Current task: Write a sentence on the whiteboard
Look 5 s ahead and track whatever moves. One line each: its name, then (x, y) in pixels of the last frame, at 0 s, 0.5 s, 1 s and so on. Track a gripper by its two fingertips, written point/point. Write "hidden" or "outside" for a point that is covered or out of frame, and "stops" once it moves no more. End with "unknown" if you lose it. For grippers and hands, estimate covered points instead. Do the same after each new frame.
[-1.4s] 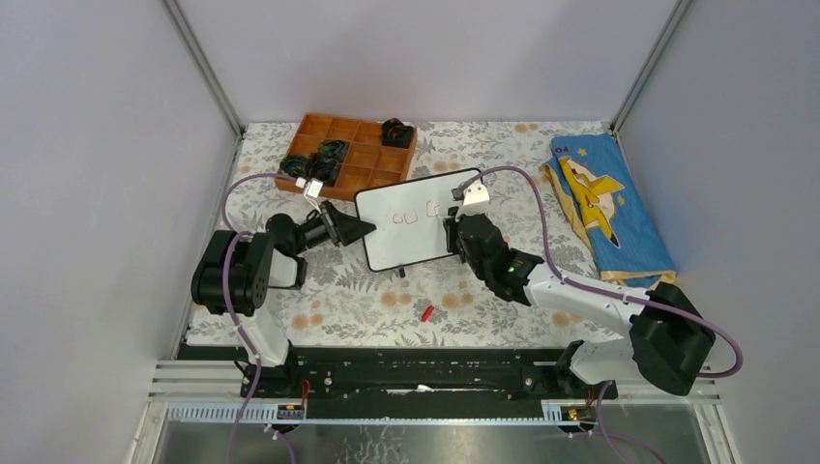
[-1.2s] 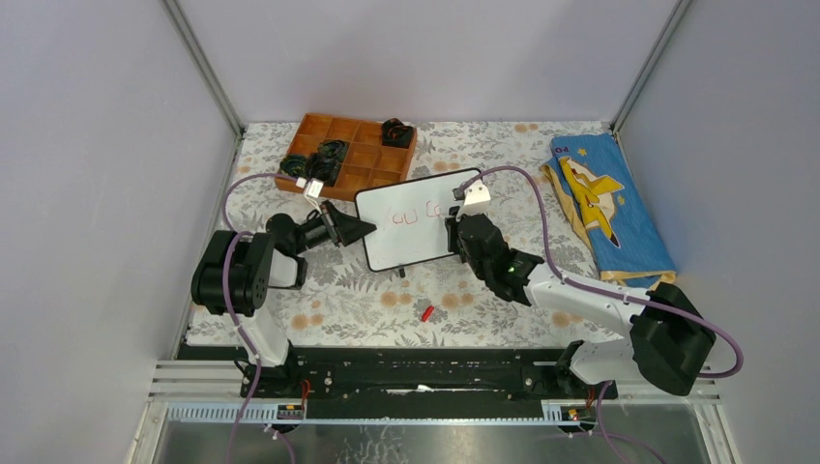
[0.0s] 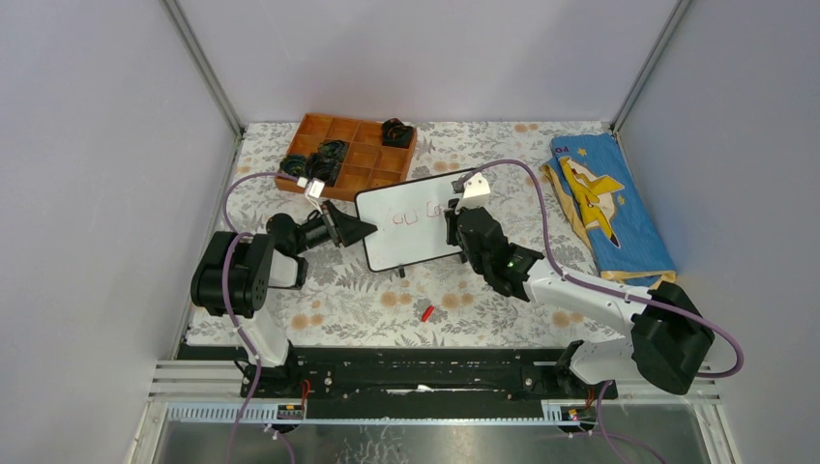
robot's right gripper: (449, 213)/(451, 212) (452, 220)/(454, 220) (456, 214)/(459, 214) (455, 212)/(457, 212) (454, 213)/(456, 213) (457, 223)/(459, 223) (453, 213)/(456, 212) (456, 210)/(458, 210) (457, 209)/(459, 209) (462, 214)/(464, 214) (464, 218)/(466, 218)

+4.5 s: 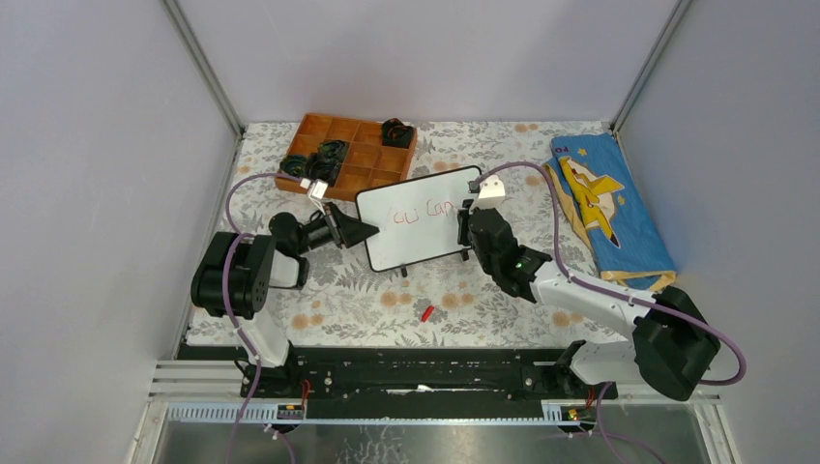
red marker: (463, 213) (465, 218) (441, 237) (418, 257) (406, 259) (401, 256) (400, 256) (400, 257) (400, 259) (397, 258) (393, 259)
robot's right gripper: (462, 214)/(464, 214) (464, 218)/(466, 218) (436, 230)/(439, 229) (413, 261)/(415, 260) (405, 254)/(407, 252) (401, 250)/(403, 249) (402, 252)/(405, 251) (404, 257)/(406, 256) (405, 260)/(407, 259) (401, 255)/(403, 254) (397, 258)/(399, 257)

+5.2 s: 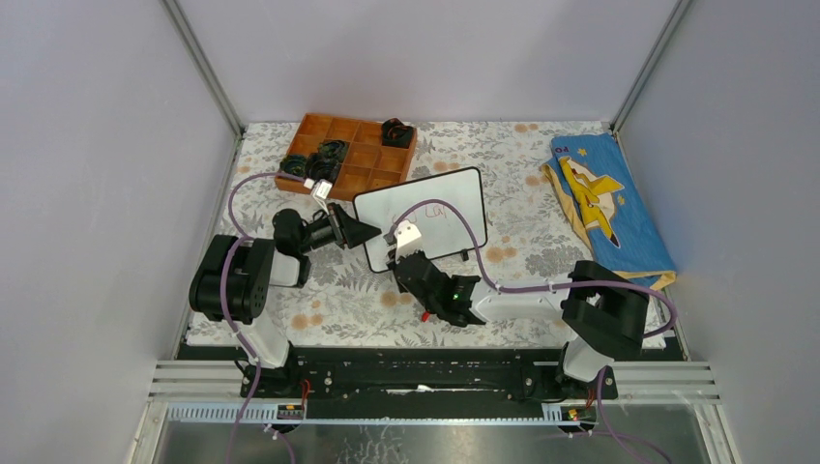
red marker: (392, 261) (396, 259) (399, 257) (404, 255) (411, 256) (408, 254) (407, 255) (411, 258) (410, 252) stops
robot's right gripper: (396, 261)/(398, 260) (401, 263)/(403, 262) (403, 259)/(405, 258) (409, 254)/(411, 254) (411, 251)/(414, 250) (410, 249)/(412, 248) (409, 254)/(411, 253) (415, 259)/(418, 258) (415, 253)/(417, 252) (412, 247)/(414, 246) (407, 251)/(409, 250)

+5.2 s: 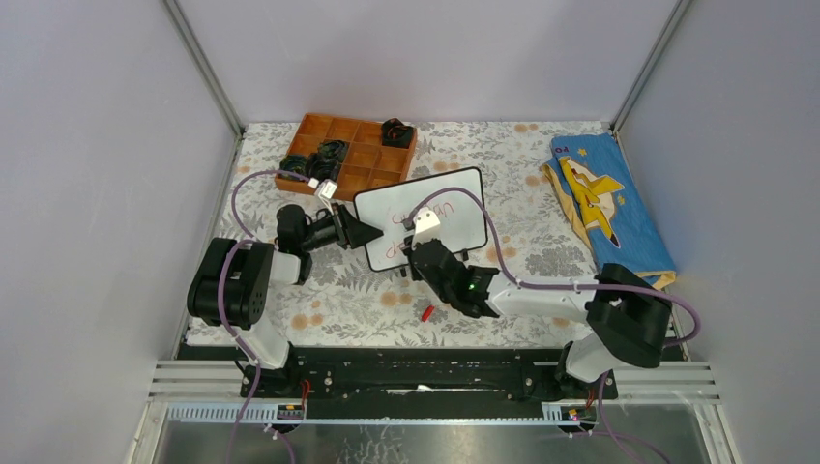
red marker: (407, 249) (441, 237) (437, 241) (434, 243) (435, 248) (439, 252) (440, 252) (433, 249) (434, 246) (439, 244) (441, 240)
robot's right gripper: (409, 250)/(411, 249) (438, 234)/(441, 234) (433, 240)/(436, 239) (432, 244)/(434, 243) (434, 249)/(436, 248) (439, 253)/(441, 252) (435, 255)/(437, 254) (427, 249)/(429, 248) (431, 247)/(433, 246) (437, 245)/(439, 244) (440, 240)/(442, 240)

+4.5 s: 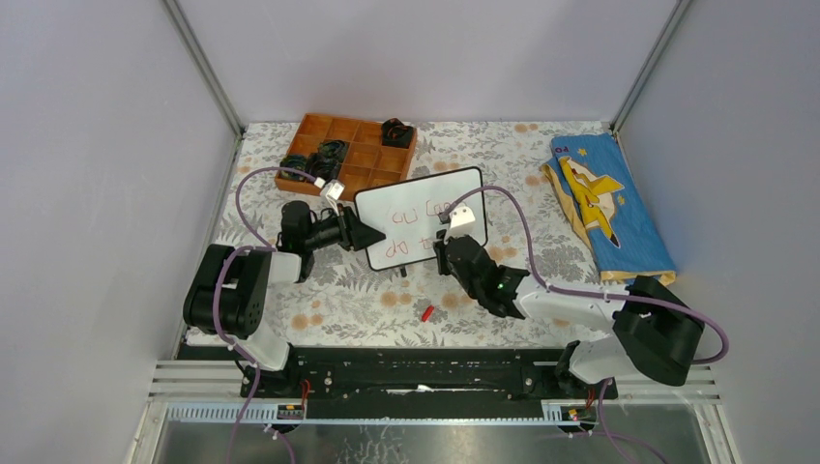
red marker: (439, 244) (441, 240) (442, 236) (444, 241) (446, 246) (447, 249) (445, 243) (446, 241) (448, 240) (451, 246) (456, 249)
robot's right gripper: (437, 245)/(439, 244) (440, 240)/(442, 239) (439, 234)/(442, 233) (444, 241)/(446, 240) (445, 247)/(447, 246) (445, 251)/(447, 250) (442, 243)/(444, 242) (445, 240)/(447, 240) (448, 240)/(450, 239) (449, 246)/(451, 246) (457, 250)/(459, 250)

